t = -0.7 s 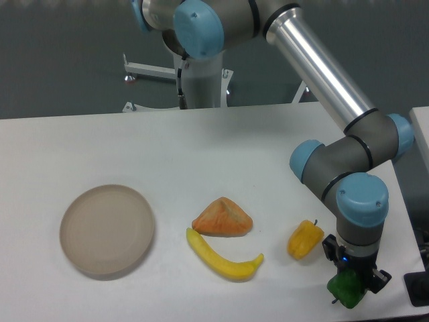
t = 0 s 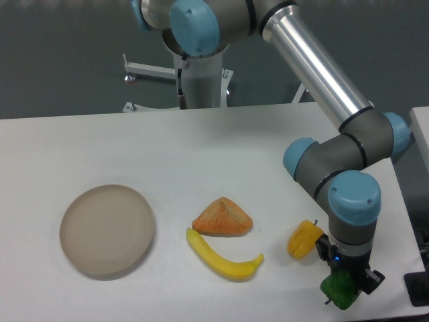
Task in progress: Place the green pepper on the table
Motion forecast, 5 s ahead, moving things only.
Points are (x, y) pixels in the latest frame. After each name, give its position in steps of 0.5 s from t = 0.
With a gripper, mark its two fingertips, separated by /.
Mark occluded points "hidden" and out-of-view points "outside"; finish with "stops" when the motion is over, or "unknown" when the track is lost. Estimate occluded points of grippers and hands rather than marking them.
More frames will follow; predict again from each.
green pepper: (340, 289) (316, 260) (292, 231) (266, 198) (254, 177) (252, 168) (252, 165) (251, 165) (249, 165) stops
gripper: (355, 289)/(341, 278) (344, 278)/(329, 267) (308, 237)/(295, 225) (275, 196)/(265, 184) (265, 180)/(258, 167) (262, 171)/(255, 159) (261, 168)/(255, 156) (260, 168)/(253, 156) (259, 168)/(252, 156) stops

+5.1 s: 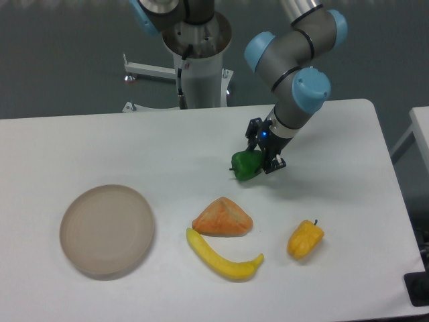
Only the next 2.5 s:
gripper: (256, 169)/(249, 156) (256, 169)/(249, 156) (257, 170)/(248, 153) (261, 173)/(248, 147) (273, 174)/(256, 145) (309, 175)/(285, 150)

